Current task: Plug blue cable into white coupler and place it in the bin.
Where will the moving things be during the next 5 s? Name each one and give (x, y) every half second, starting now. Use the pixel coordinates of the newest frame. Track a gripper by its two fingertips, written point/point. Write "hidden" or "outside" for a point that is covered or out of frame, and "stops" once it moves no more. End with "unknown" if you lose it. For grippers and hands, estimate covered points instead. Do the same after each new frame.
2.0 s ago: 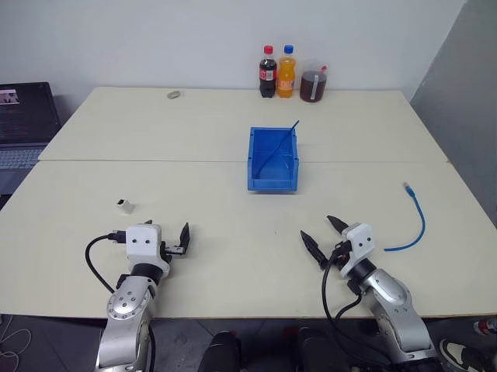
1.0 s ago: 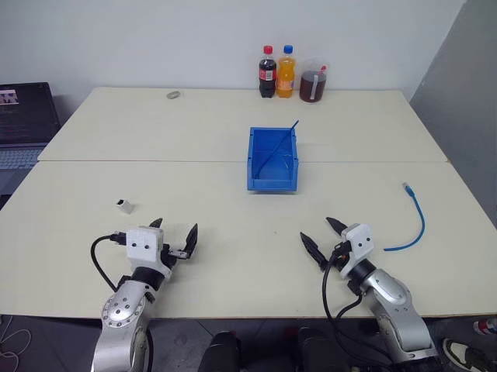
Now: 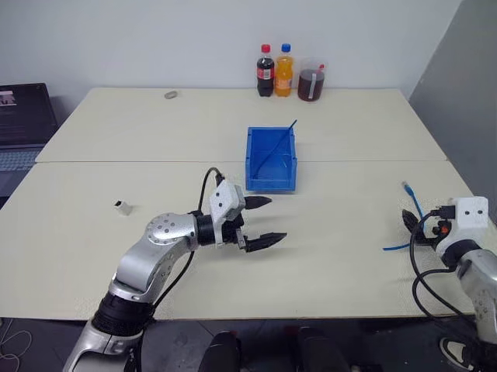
blue network cable: (422, 222) (426, 223) (431, 225) (399, 221) (311, 231) (292, 232) (292, 232) (301, 223) (315, 199) (329, 175) (334, 168)
left gripper: (273, 200)/(287, 234) (278, 208)/(290, 244) (280, 211)/(291, 247) (254, 220)/(268, 252) (212, 234)/(228, 262) (204, 231)/(220, 257) (221, 223)/(233, 247) (240, 220)/(247, 237) (252, 212)/(256, 223) (264, 205)/(266, 210) (266, 203)/(268, 206)
right gripper: (403, 209)/(437, 208) (413, 217)/(434, 213) (423, 223)/(429, 218) (385, 211)/(388, 208) (293, 225)/(294, 223) (284, 243)/(284, 225) (296, 253)/(298, 224) (291, 245)/(298, 219) (281, 231)/(291, 210) (271, 217)/(284, 202) (261, 207)/(270, 193)

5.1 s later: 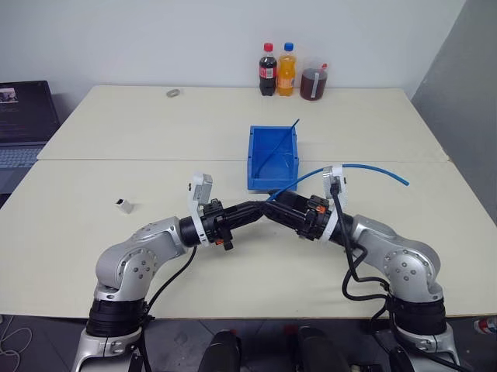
blue network cable: (334, 167) (336, 167) (337, 167) (337, 168) (347, 171) (350, 169) (351, 169) (351, 169) (351, 170) (356, 173) (360, 181)
left gripper: (266, 203)/(268, 206) (266, 205)/(268, 208) (265, 204)/(270, 210) (229, 205)/(249, 219) (150, 218)/(188, 214) (129, 217)/(161, 204) (117, 214)/(146, 199) (111, 211)/(139, 196) (118, 207)/(131, 201) (139, 201)/(149, 197) (192, 199)/(201, 202)
right gripper: (259, 206)/(268, 192) (261, 199)/(264, 196) (265, 200)/(267, 197) (265, 203)/(267, 200) (277, 203)/(280, 200) (280, 202)/(282, 199) (280, 202)/(283, 198) (280, 202)/(283, 198) (281, 203)/(283, 199) (284, 206)/(287, 203) (286, 216)/(289, 212)

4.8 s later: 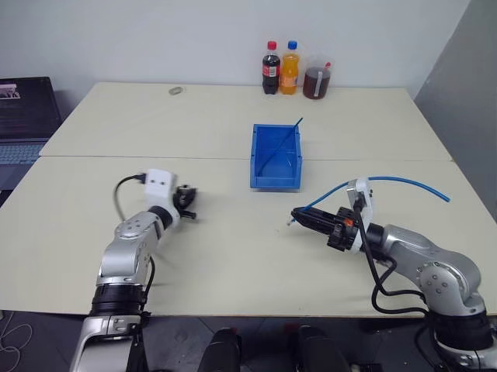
blue network cable: (367, 179) (348, 185) (321, 188) (309, 194) (297, 200) (289, 202) (284, 201) (278, 202) (273, 204) (276, 203) (309, 172)
white coupler: hidden hidden (247, 243) (247, 244) (246, 244) (245, 245) (243, 246) (242, 249) (242, 253) (243, 254) (254, 228)
left gripper: (178, 190)/(189, 190) (221, 218)/(225, 225) (255, 241)/(255, 253) (254, 241)/(254, 254) (254, 242)/(254, 255) (253, 242)/(254, 255) (252, 244)/(253, 256) (251, 247)/(252, 259) (250, 250)/(251, 262) (251, 249)/(253, 263) (237, 217)/(246, 243)
right gripper: (290, 213)/(294, 209) (278, 222)/(281, 217) (259, 229)/(262, 223) (253, 235)/(254, 228) (246, 240)/(247, 233) (242, 243)/(243, 235) (240, 245)/(241, 236) (239, 247)/(240, 239) (237, 250)/(239, 243) (239, 250)/(240, 242) (252, 218)/(254, 211)

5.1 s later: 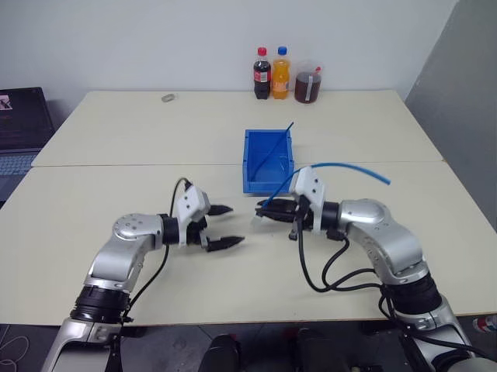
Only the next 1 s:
blue network cable: (317, 165) (307, 146) (282, 143)
white coupler: (257, 221) (263, 188) (265, 170)
left gripper: (233, 209)/(245, 238) (225, 172)/(244, 196) (218, 153)/(239, 177)
right gripper: (255, 210)/(257, 203) (273, 178)/(280, 165) (287, 159)/(300, 139)

